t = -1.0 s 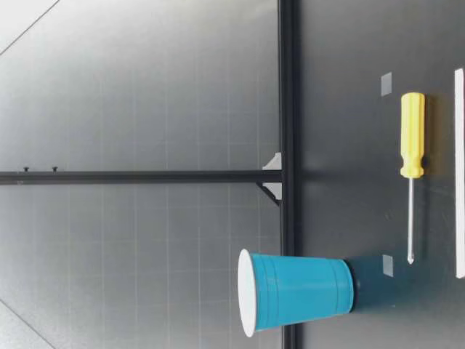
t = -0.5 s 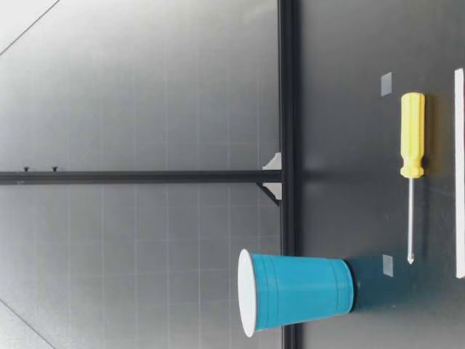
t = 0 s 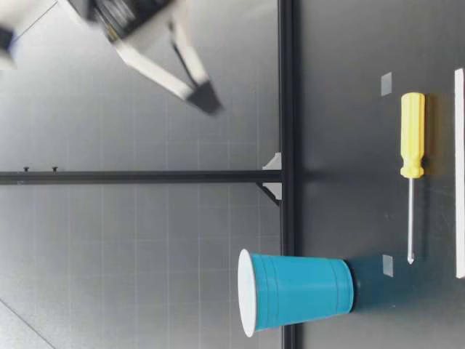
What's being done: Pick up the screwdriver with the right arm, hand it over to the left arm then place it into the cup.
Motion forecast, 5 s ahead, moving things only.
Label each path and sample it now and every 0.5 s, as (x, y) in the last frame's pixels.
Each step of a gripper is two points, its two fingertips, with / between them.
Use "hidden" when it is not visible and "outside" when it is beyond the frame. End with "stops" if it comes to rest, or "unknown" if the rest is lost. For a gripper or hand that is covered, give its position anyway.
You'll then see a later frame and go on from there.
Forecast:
yellow-handled screwdriver: (412, 166) (412, 166) (412, 166) (412, 166) (411, 166) (362, 168) (203, 200) (138, 238) (138, 272) (138, 277) (150, 285)
right gripper: (220, 111)/(217, 108) (328, 174)/(322, 172) (407, 166)/(389, 164) (425, 167)/(407, 164) (426, 164)/(412, 162) (374, 169)/(366, 166) (207, 208)/(211, 201) (142, 247)/(148, 237) (143, 281)/(148, 270) (144, 286)/(149, 274) (136, 276)/(145, 261)
left gripper: outside outside outside outside outside outside outside (68, 321)/(91, 303) (64, 296)/(86, 282) (70, 291)/(82, 284) (86, 291)/(92, 289)

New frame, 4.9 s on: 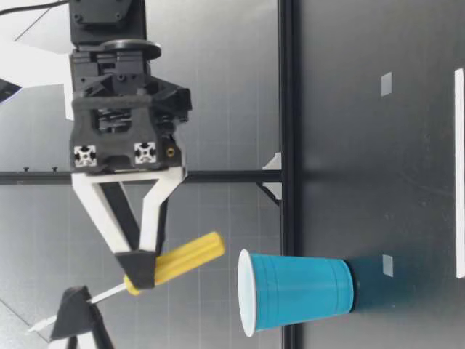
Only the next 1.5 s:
yellow-handled screwdriver: (140, 281) (184, 300) (213, 307) (266, 295)
right gripper: (144, 289)/(151, 273) (104, 229)/(122, 216) (79, 201)/(101, 192) (79, 201)/(102, 192)
left gripper: (74, 289)/(81, 286) (129, 299)/(134, 298) (158, 301)/(162, 300) (184, 280)/(186, 279)

